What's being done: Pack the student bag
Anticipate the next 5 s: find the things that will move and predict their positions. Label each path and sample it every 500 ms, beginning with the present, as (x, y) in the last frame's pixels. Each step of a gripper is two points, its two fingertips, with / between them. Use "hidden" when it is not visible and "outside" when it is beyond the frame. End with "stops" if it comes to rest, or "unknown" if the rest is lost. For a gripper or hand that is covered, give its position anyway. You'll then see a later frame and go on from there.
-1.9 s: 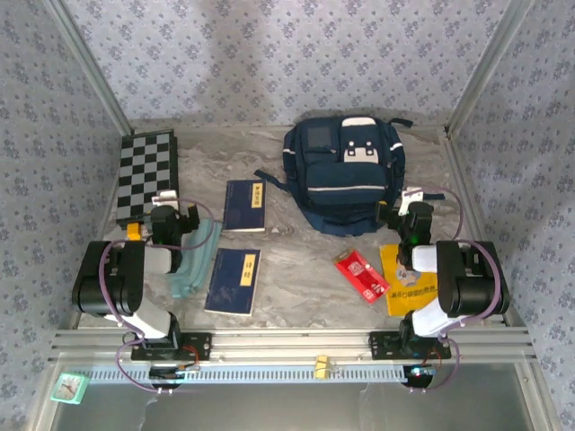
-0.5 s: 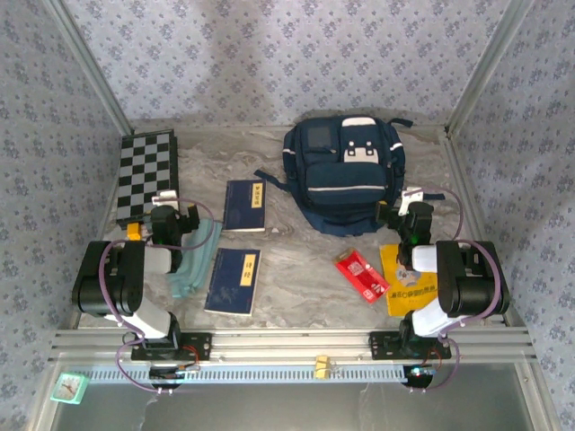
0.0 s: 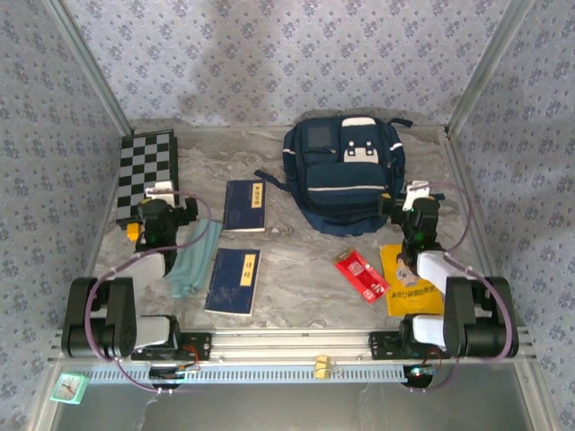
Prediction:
navy blue backpack: (344, 174) (344, 174) (344, 174) (333, 170) (325, 171) (325, 171) (326, 171) (325, 173) (323, 174) (322, 171) (334, 166)
dark blue book with yellow label: (244, 206) (244, 206) (244, 206) (244, 206) (244, 206) (244, 206) (240, 204) (233, 201) stops
robot's left gripper: (154, 200)/(186, 196) (150, 190)/(178, 176) (191, 204)/(215, 190) (215, 205)/(240, 194) (238, 206)/(263, 195) (286, 217)/(312, 208) (282, 210)/(308, 200) (263, 186)/(288, 178) (279, 209)/(307, 202) (294, 227)/(321, 223) (293, 195)/(320, 192)
robot's right gripper: (388, 195)/(421, 197) (410, 194)/(435, 213) (364, 200)/(387, 217) (319, 199)/(342, 213) (342, 188)/(367, 202) (361, 185)/(375, 194) (362, 192)/(363, 192) (333, 200)/(343, 208) (367, 200)/(381, 216) (359, 195)/(364, 201) (369, 187)/(369, 188)

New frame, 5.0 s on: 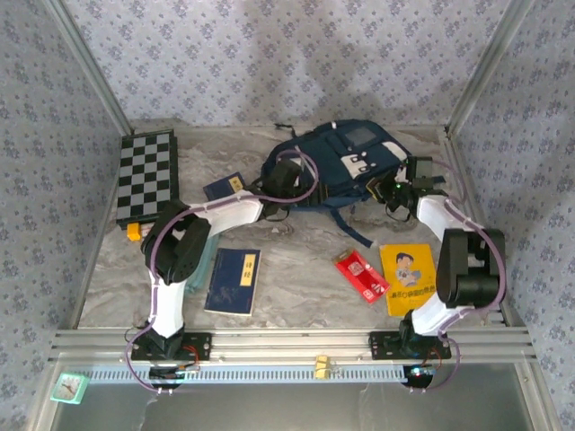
robot's left gripper: (293, 194)/(320, 191) (288, 194)/(317, 197) (331, 222)/(352, 231) (339, 210)/(354, 215) (347, 202)/(348, 202) (341, 206)/(342, 207) (330, 208)/(331, 209) (325, 213)/(326, 214) (336, 211)/(337, 211) (336, 217)/(337, 218) (334, 219)/(335, 219)
robot's right gripper: (369, 187)/(369, 187) (368, 184)/(368, 185) (364, 186)/(364, 187) (362, 185)/(363, 186) (362, 185)/(362, 185) (362, 187)/(362, 188) (366, 184)/(366, 185) (376, 177)/(376, 177) (388, 166)/(392, 181) (356, 193)/(365, 213) (352, 199)/(352, 200)

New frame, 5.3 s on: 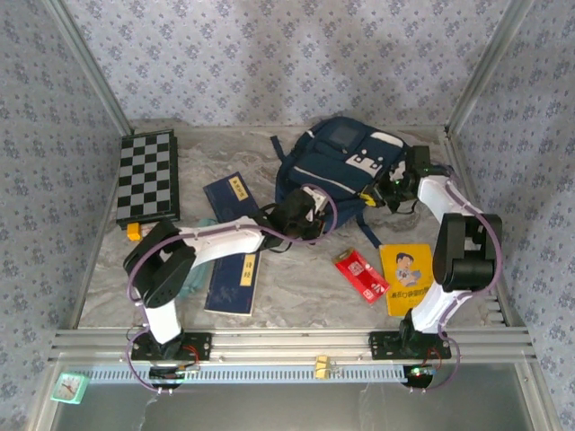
navy blue backpack: (338, 171) (338, 172) (338, 174) (337, 175) (331, 176) (329, 177) (329, 179) (329, 179) (332, 177) (333, 174) (325, 174)
robot's left gripper: (319, 225)/(320, 225) (324, 221)/(324, 221) (329, 227)/(330, 228) (332, 227)/(332, 228) (305, 225)/(306, 226) (314, 222)/(314, 222) (317, 226)/(318, 227) (318, 226)/(318, 226) (296, 211)/(297, 211) (277, 193)/(278, 193) (266, 177)/(267, 177)
robot's right gripper: (363, 196)/(364, 197) (366, 181)/(375, 192) (354, 201)/(366, 219) (348, 212)/(351, 216) (366, 206)/(366, 206) (362, 193)/(375, 206) (335, 208)/(347, 223) (342, 218)/(342, 218) (357, 209)/(357, 209) (364, 206)/(364, 206) (336, 204)/(336, 205)

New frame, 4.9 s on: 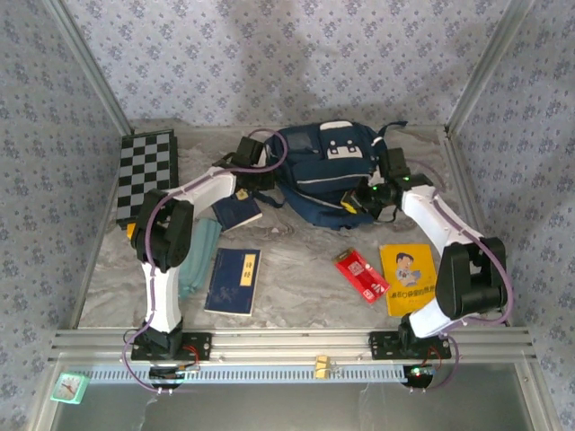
red stationery packet: (362, 276) (362, 276) (362, 276) (362, 276) (362, 276) (335, 274) (305, 270) stops
yellow cartoon book: (411, 279) (411, 279) (411, 279) (411, 279) (411, 279) (402, 278) (400, 277) (400, 277) (400, 277) (400, 277) (381, 272)
robot's left gripper: (269, 182)/(270, 182) (253, 184)/(266, 183) (284, 222)/(300, 220) (329, 247)/(346, 247) (368, 258)/(385, 259) (338, 260)/(353, 260) (313, 258)/(331, 255) (344, 262)/(362, 259) (334, 261)/(350, 257) (354, 260)/(370, 257) (353, 260)/(368, 257)
robot's right gripper: (344, 204)/(344, 204) (323, 204)/(335, 215) (381, 224)/(402, 243) (425, 248)/(442, 278) (425, 254)/(439, 284) (413, 252)/(429, 282) (400, 245)/(415, 275) (409, 255)/(424, 284) (381, 249)/(397, 278) (415, 251)/(430, 280) (391, 254)/(407, 283)

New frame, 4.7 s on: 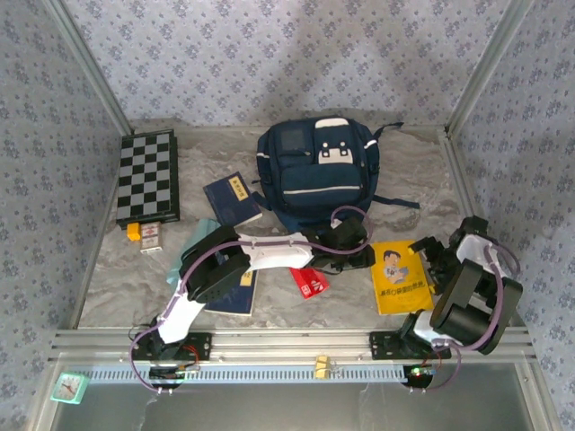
yellow cartoon book: (400, 277) (368, 268) (368, 268) (366, 267) (364, 266) (362, 250) (360, 231) (358, 212) (349, 204) (341, 195) (332, 187)
robot's left gripper: (355, 262)/(370, 260) (344, 251)/(359, 248) (336, 261)/(351, 258) (337, 265)/(350, 264) (335, 264)/(347, 262) (335, 264)/(347, 262) (324, 252)/(342, 249) (302, 232)/(321, 222) (311, 216)/(323, 208) (312, 209)/(316, 207) (314, 204)/(316, 203)
robot's right gripper: (412, 255)/(427, 284) (377, 251)/(393, 279) (375, 263)/(395, 286) (368, 268)/(385, 286) (368, 261)/(380, 274) (372, 264)/(375, 268) (373, 251)/(374, 251) (368, 214)/(368, 214) (349, 200)/(349, 200) (347, 198)/(347, 198) (345, 196)/(355, 205)

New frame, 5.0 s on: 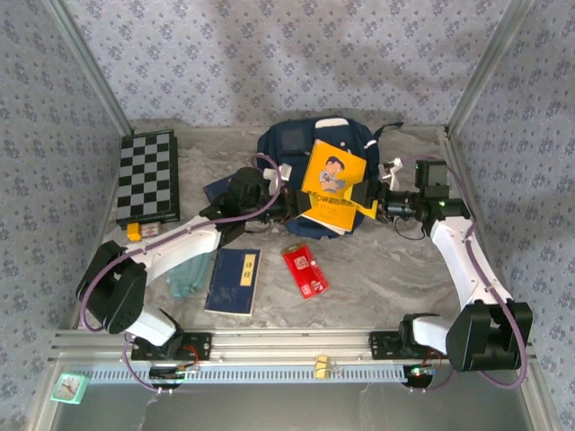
yellow cartoon book: (332, 187) (337, 177) (341, 168) (358, 176) (378, 189) (398, 202) (399, 205) (399, 205) (401, 206) (376, 199) (352, 192)
robot's left gripper: (314, 204)/(316, 203) (327, 187)/(329, 186) (324, 188)/(326, 187) (321, 189)/(323, 188) (299, 199)/(312, 200) (304, 200)/(318, 212) (306, 196)/(320, 215) (321, 195)/(327, 204) (325, 196)/(325, 197) (325, 185)/(325, 185) (322, 160)/(322, 160)
robot's right gripper: (345, 195)/(355, 206) (344, 193)/(353, 212) (346, 180)/(350, 195) (348, 192)/(348, 193) (366, 196)/(368, 198) (396, 215)/(398, 218) (398, 216)/(399, 220) (397, 217)/(399, 220) (399, 217)/(401, 220) (400, 219)/(401, 222) (362, 211)/(364, 213)

